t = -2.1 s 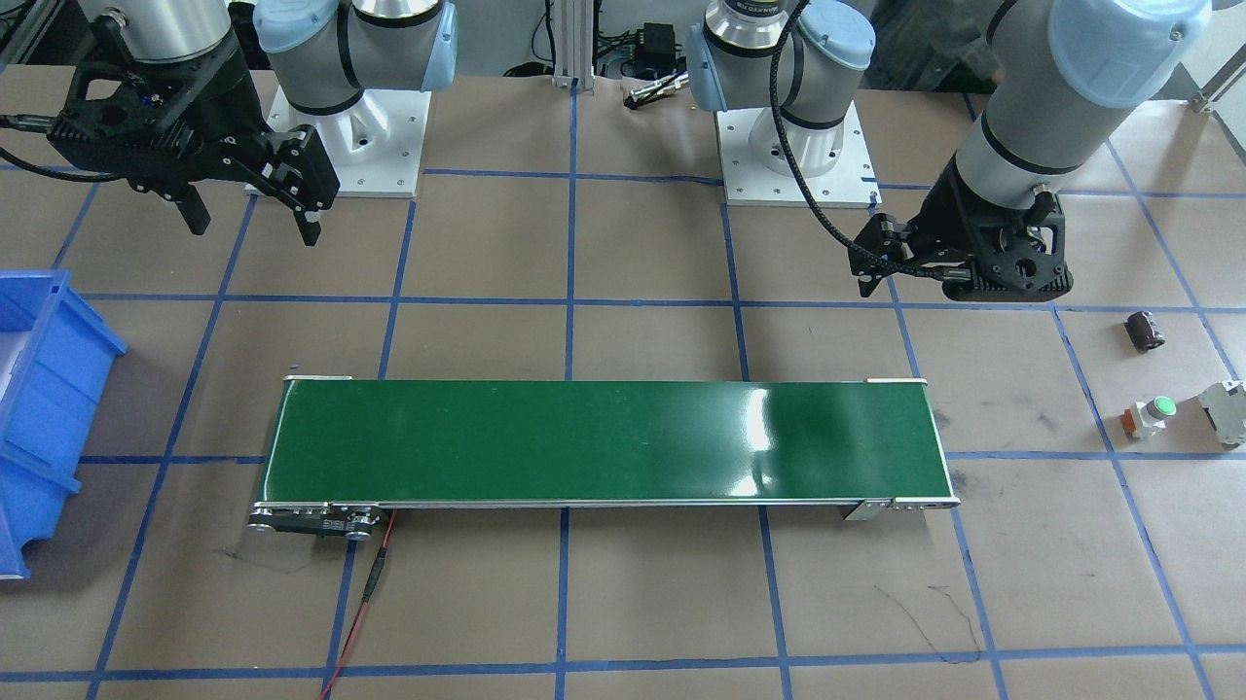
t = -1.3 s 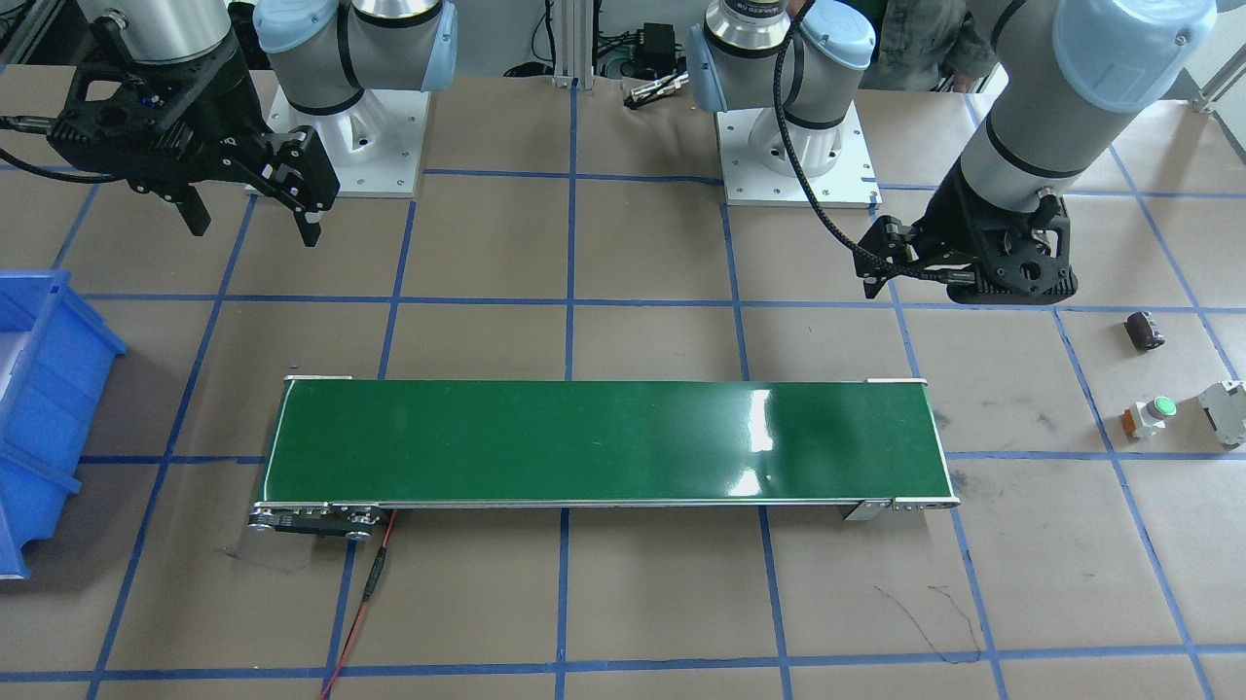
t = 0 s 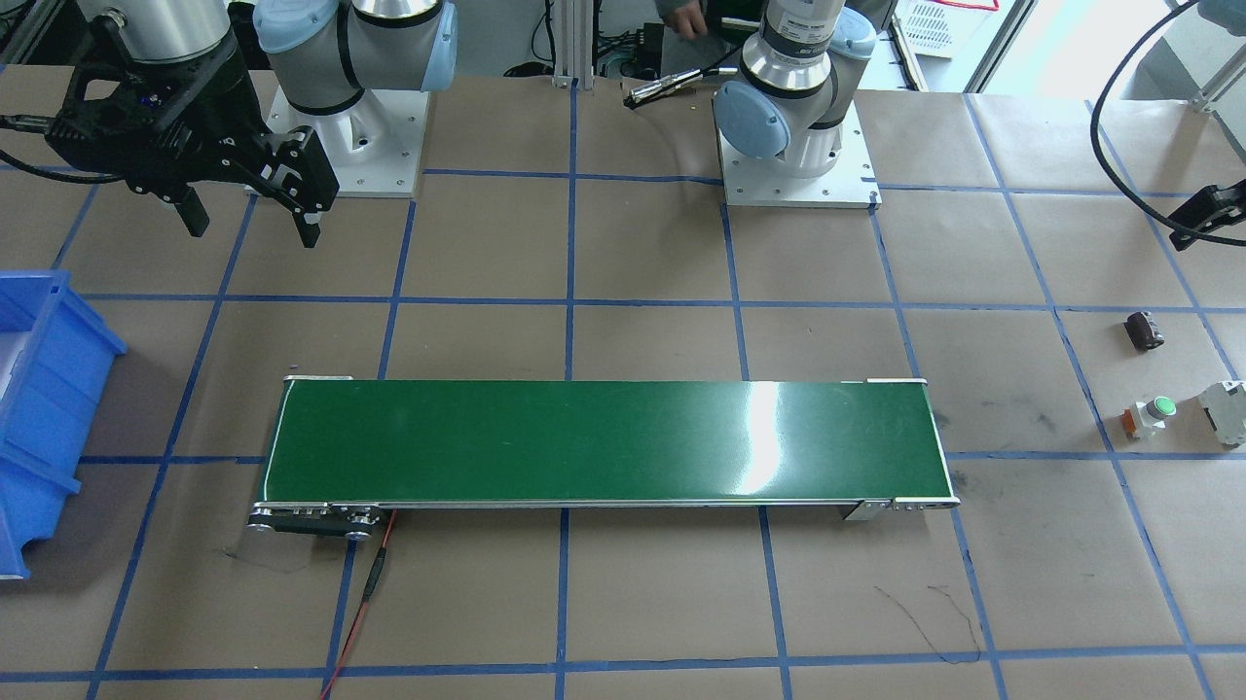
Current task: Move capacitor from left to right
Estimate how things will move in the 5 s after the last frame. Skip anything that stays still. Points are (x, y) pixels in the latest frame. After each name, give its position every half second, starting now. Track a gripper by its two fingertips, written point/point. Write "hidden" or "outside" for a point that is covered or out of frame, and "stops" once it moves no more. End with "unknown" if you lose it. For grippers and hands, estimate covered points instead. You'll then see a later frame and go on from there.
black cylindrical capacitor: (1143, 331) (1143, 331) (1143, 331) (1143, 331) (1143, 331) (1143, 331) (1143, 331) (1143, 331) (1150, 324) (1167, 309) (1184, 293)
robot's left gripper: outside/(1179, 243) outside/(1200, 265) outside/(1181, 304) (1213, 327)/(1149, 327) (1196, 332)/(1136, 334) (1180, 332)/(1125, 336) (1161, 330)/(1107, 334) (1167, 320)/(1112, 326) (1149, 323)/(1123, 326) (1149, 322)/(1128, 324) (1188, 283)/(1164, 287)

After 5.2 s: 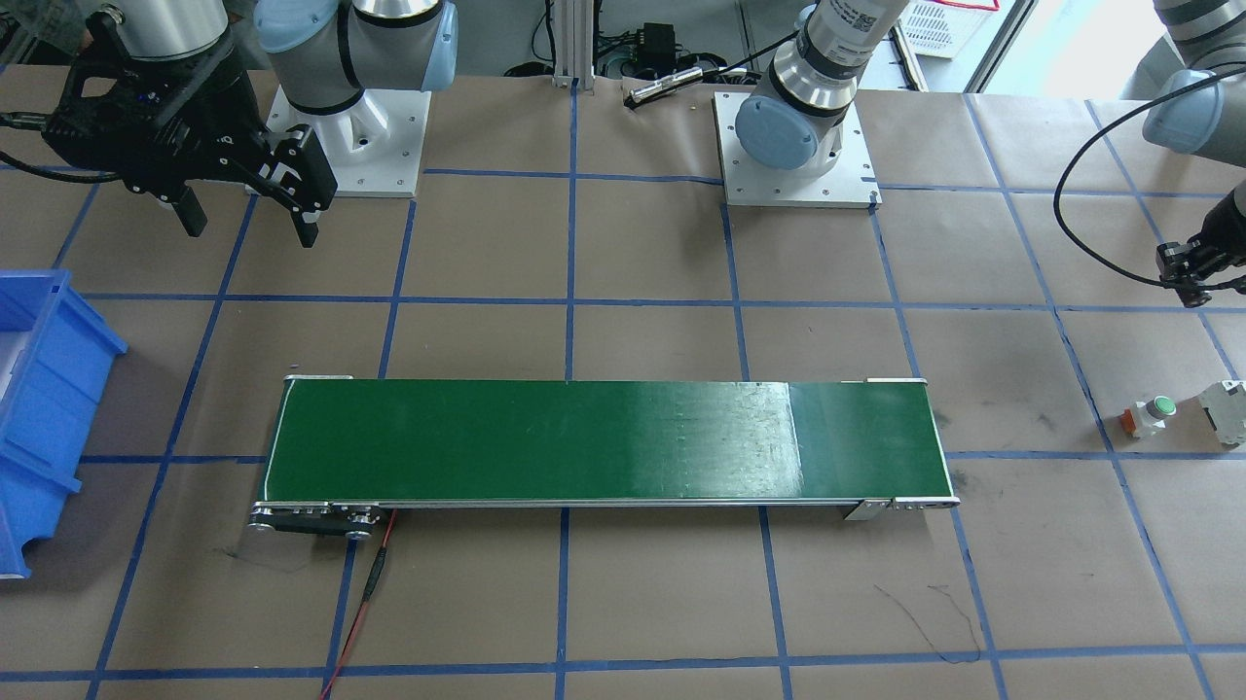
black cylindrical capacitor: (1190, 288) (1129, 319) (1048, 340) (964, 355) (935, 381) (918, 410) (903, 436) (904, 439) (905, 443) (879, 443) (849, 443)
robot's left gripper: (1191, 280)/(1166, 284) (1134, 309)/(1107, 314) (1049, 327)/(1022, 334) (972, 341)/(945, 344) (934, 383)/(906, 380) (916, 417)/(889, 413) (919, 435)/(892, 432) (922, 436)/(895, 435) (921, 434)/(894, 434) (917, 436)/(889, 436) (959, 417)/(887, 418)

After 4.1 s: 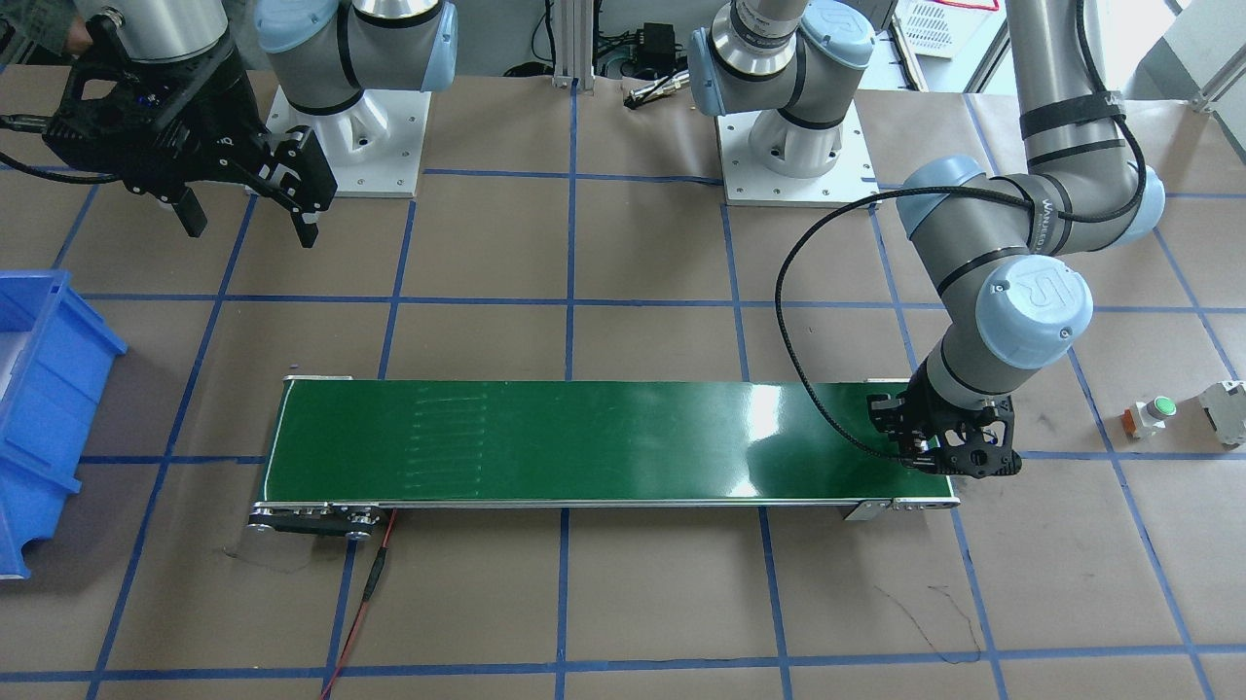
black cylindrical capacitor: (905, 443) (876, 443) (846, 443) (816, 443) (791, 445) (763, 445) (729, 445) (695, 445) (661, 445) (629, 445) (598, 445)
robot's left gripper: (920, 434)/(893, 434) (917, 437)/(889, 436) (967, 412)/(890, 414) (1104, 366)/(1001, 376) (1134, 361)/(1024, 370) (1130, 352)/(1020, 361) (1077, 348)/(975, 349) (1056, 349)/(957, 347) stops
robot's right gripper: (308, 242)/(205, 232) (307, 243)/(205, 232) (307, 243)/(205, 232) (308, 244)/(203, 238) (313, 254)/(213, 254) (317, 269)/(226, 272) (351, 308)/(272, 315) (381, 361)/(307, 370) (398, 403)/(329, 411) (403, 414)/(336, 420) (405, 415)/(338, 421)

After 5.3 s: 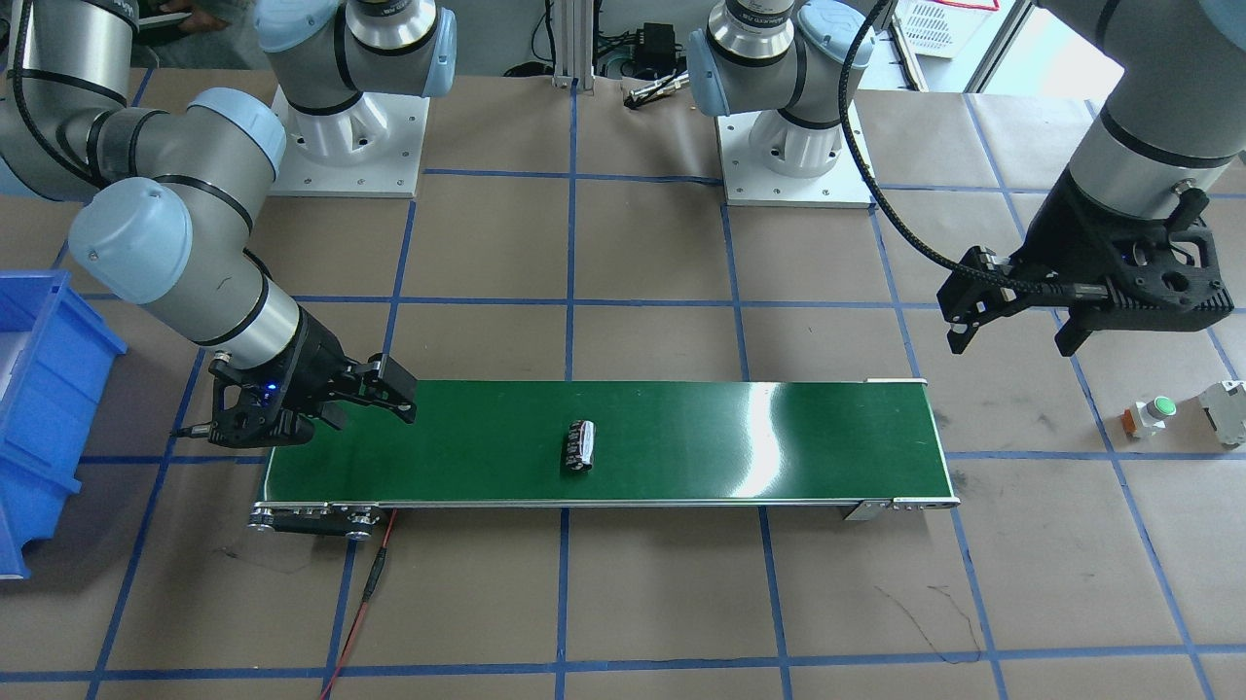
black cylindrical capacitor: (580, 445) (546, 445) (513, 445) (481, 445) (448, 445) (412, 445) (378, 447) (335, 439) (289, 428) (251, 420) hidden
robot's right gripper: (411, 415)/(346, 421) (414, 416)/(351, 422) (414, 414)/(352, 419) (413, 414)/(351, 419) (413, 414)/(352, 418) (415, 416)/(355, 420) (413, 436)/(355, 440) (397, 441)/(373, 443) (368, 441)/(342, 442) (250, 401)/(216, 400) (69, 358)/(32, 359)

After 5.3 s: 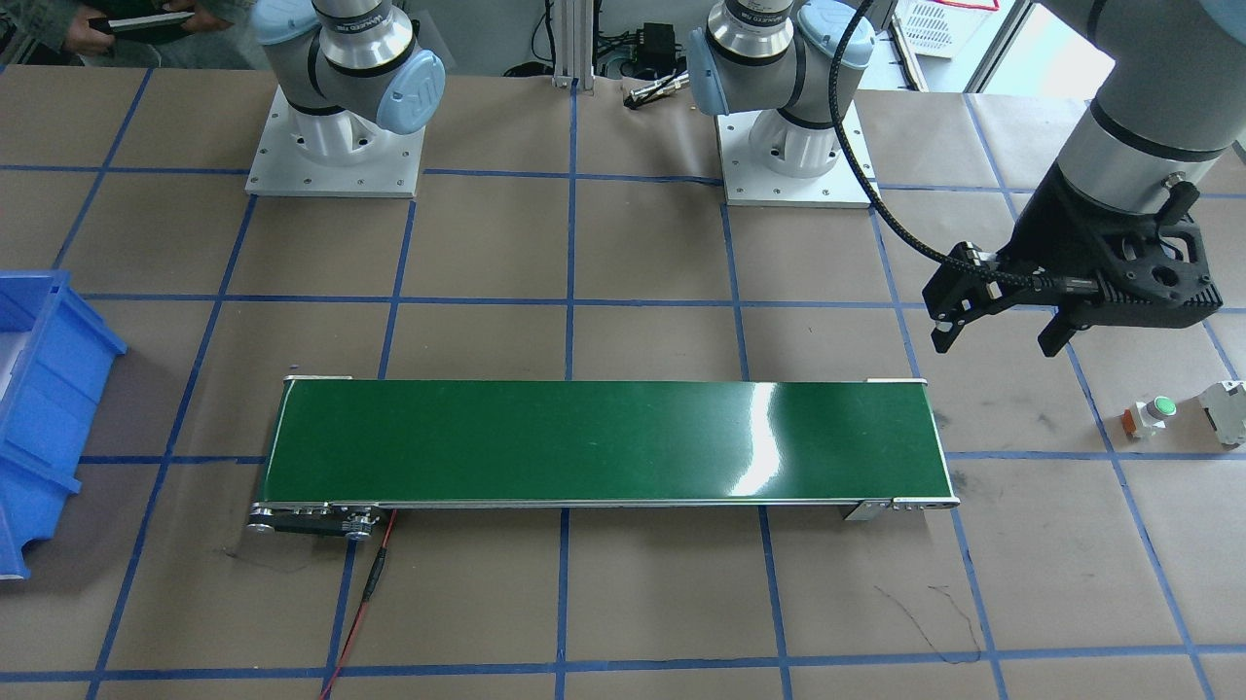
robot's right gripper: outside outside outside outside outside outside outside (1, 298)/outside (145, 298)/(43, 289) (252, 294)/(152, 284) (308, 292)/(209, 281)

